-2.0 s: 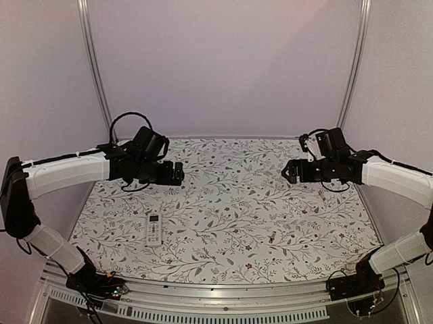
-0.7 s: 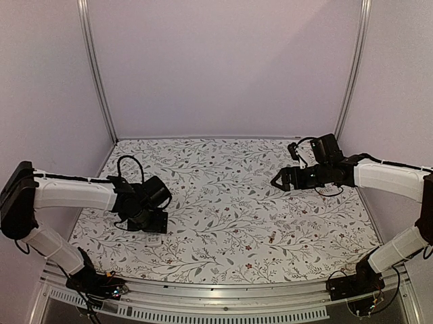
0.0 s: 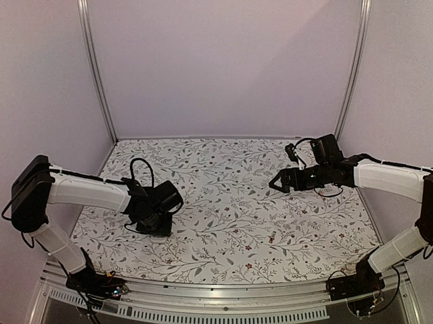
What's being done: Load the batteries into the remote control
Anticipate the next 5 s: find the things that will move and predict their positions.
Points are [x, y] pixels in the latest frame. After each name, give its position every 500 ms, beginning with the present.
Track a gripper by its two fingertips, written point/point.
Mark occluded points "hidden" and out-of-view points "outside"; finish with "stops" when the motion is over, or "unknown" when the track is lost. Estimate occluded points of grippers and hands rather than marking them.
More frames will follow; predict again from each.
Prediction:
white remote control: hidden [199, 217] [223, 250] [227, 263] [229, 264] [231, 256] [235, 240] [236, 238] [237, 236] [239, 219] [238, 197]
white battery cover: hidden hidden hidden hidden hidden hidden [225, 248] [226, 246] [228, 244] [231, 228] [233, 208]
robot's left gripper: [154, 230]/[168, 231] [195, 221]/[205, 224] [219, 254]/[220, 259] [223, 269]/[220, 273] [227, 269]/[222, 272] [230, 258]/[222, 265] [206, 217]/[207, 238] [219, 239]/[221, 254] [224, 249]/[224, 254] [231, 226]/[232, 230] [233, 208]/[235, 210]
robot's right gripper: [270, 185]/[288, 184] [266, 194]/[277, 186] [256, 242]/[255, 215] [252, 261]/[247, 234] [247, 266]/[244, 251] [248, 262]/[247, 258] [255, 237]/[255, 231] [246, 244]/[246, 241] [247, 244]/[246, 238] [245, 200]/[247, 194] [233, 177]/[234, 178]

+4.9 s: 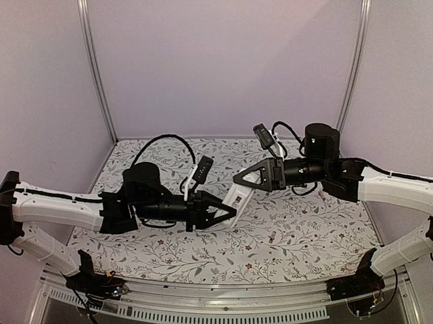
white remote control: [239, 198] [236, 193] [234, 190] [238, 198] [238, 212] [237, 215] stops
white battery cover: [233, 209] [232, 204] [231, 201] [235, 208] [235, 221] [235, 225] hidden hidden hidden [232, 221] [232, 221]
robot's left gripper: [234, 208]/[235, 211] [232, 201]/[233, 203] [233, 201]/[234, 203] [208, 178]/[217, 190] [213, 207]/[216, 222] [230, 220]/[230, 232] [232, 224]/[232, 235] [234, 224]/[233, 234] [234, 226]/[233, 236] [234, 225]/[233, 235] [230, 221]/[229, 230]
robot's right gripper: [235, 179]/[237, 179] [230, 175]/[230, 177] [228, 175]/[228, 175] [233, 177]/[233, 178] [230, 200]/[232, 202] [229, 203]/[231, 205] [228, 204]/[230, 206] [227, 206]/[229, 208] [226, 207]/[228, 209] [225, 207]/[227, 209] [223, 204]/[225, 206]

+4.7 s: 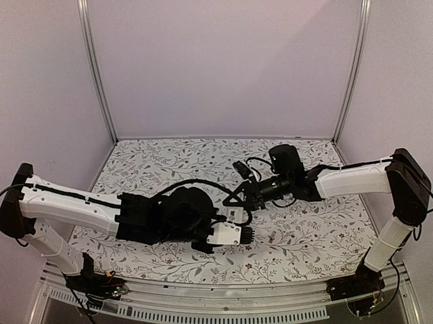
white remote control: [234, 215] [234, 213] [234, 213] [234, 212] [234, 211] [234, 211] [244, 210] [254, 208] [268, 203] [286, 196] [303, 190]
white battery cover: [232, 221] [231, 221] [230, 220] [229, 220] [229, 220] [228, 220] hidden hidden hidden hidden [214, 231]
robot's left gripper: [232, 223]/[231, 232] [231, 218]/[231, 228] [228, 219]/[227, 229] [226, 219]/[226, 230] [226, 222]/[226, 226] [226, 225]/[226, 225] [224, 223]/[224, 223] [216, 222]/[216, 222] [213, 220]/[214, 229] [238, 195]/[252, 220] [254, 214]/[268, 230]
robot's right gripper: [224, 205]/[226, 207] [224, 204]/[225, 206] [225, 203]/[226, 205] [225, 202]/[227, 204] [224, 201]/[226, 204] [225, 200]/[226, 203] [230, 197]/[232, 200] [250, 198]/[252, 201] [258, 190]/[259, 193] [286, 174]/[287, 177] [300, 176]/[302, 178]

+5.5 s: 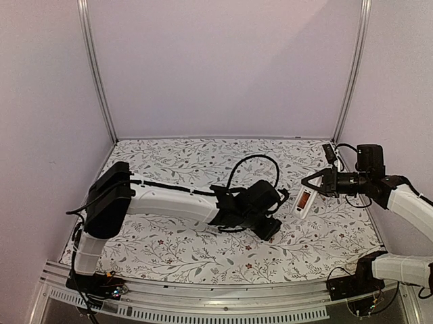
white remote control: [306, 196] [310, 198] [302, 195] [293, 191] [283, 188] [255, 190] [247, 186] [245, 183] stops
small battery: [273, 237] [273, 237] [260, 222] [246, 205] [232, 187] [246, 185] [248, 184] [246, 182] stops
robot's left gripper: [265, 218]/[277, 229] [267, 224]/[276, 232] [266, 230]/[271, 235] [247, 231]/[249, 232] [230, 188]/[231, 189] [248, 186]/[249, 187] [248, 185]/[249, 186] [245, 183]/[246, 184] stops
robot's right gripper: [303, 182]/[305, 183] [308, 184]/[310, 185] [308, 185]/[311, 186] [304, 183]/[306, 184] [281, 174]/[282, 175] [253, 174]/[253, 175] [245, 168]/[245, 170] stops

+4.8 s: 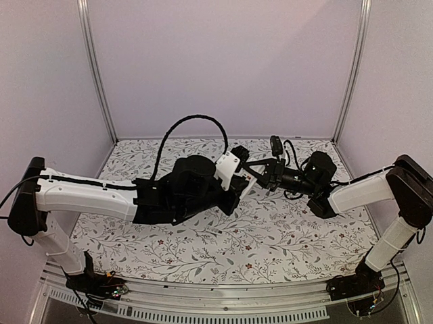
robot's left gripper: [244, 181]/[246, 182] [241, 181]/[246, 184] [233, 174]/[247, 185] [212, 159]/[240, 168] [215, 171]/[240, 170] [224, 180]/[247, 178] [229, 179]/[251, 175] [231, 179]/[250, 175] [232, 179]/[249, 173] [234, 180]/[248, 174] [235, 179]/[248, 174]

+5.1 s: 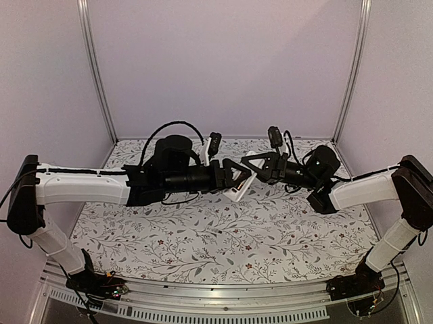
white remote control: [242, 176] [245, 173] [247, 171] [247, 171] [244, 175] [244, 176] [244, 176] [245, 174] [245, 178] [245, 187] [248, 186]
small battery: [239, 180] [242, 178] [244, 176] [244, 176] [241, 180] [241, 181] [241, 181] [242, 179] [242, 182] [242, 190] [246, 188]
robot's left gripper: [237, 178]/[249, 173] [238, 177]/[250, 172] [234, 177]/[248, 173] [224, 171]/[245, 172] [231, 174]/[248, 176] [234, 175]/[247, 176] [234, 176]/[246, 177] [234, 174]/[249, 175] [224, 168]/[247, 175] [226, 166]/[237, 174] [242, 183]/[253, 194]
robot's right gripper: [243, 159]/[242, 161] [245, 156]/[244, 159] [248, 154]/[246, 156] [248, 153]/[247, 155] [244, 160]/[243, 161] [243, 161]/[242, 162] [243, 161]/[242, 162] [244, 158]/[244, 159] [242, 162]/[242, 164] [243, 172]/[244, 174] [244, 173]/[246, 175]

